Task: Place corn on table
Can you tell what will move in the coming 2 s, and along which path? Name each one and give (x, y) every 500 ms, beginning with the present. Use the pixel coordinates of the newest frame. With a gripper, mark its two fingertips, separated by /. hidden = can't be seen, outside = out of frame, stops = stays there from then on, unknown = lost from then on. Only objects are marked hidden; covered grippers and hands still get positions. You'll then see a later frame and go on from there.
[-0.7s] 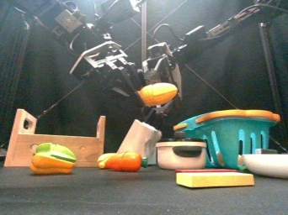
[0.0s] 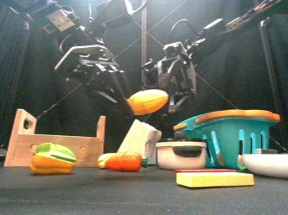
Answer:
yellow toy corn: (147, 102) (138, 116) (132, 138) (129, 154) (128, 162)
robot's left gripper: (136, 102)/(128, 109) (128, 118)/(120, 117) (121, 140)/(114, 140) (119, 150)/(114, 152) (119, 150)/(113, 150)
robot's right gripper: (161, 85)/(171, 110) (168, 85)/(176, 108) (174, 75)/(177, 98) (199, 77)/(198, 102) (210, 68)/(208, 93)

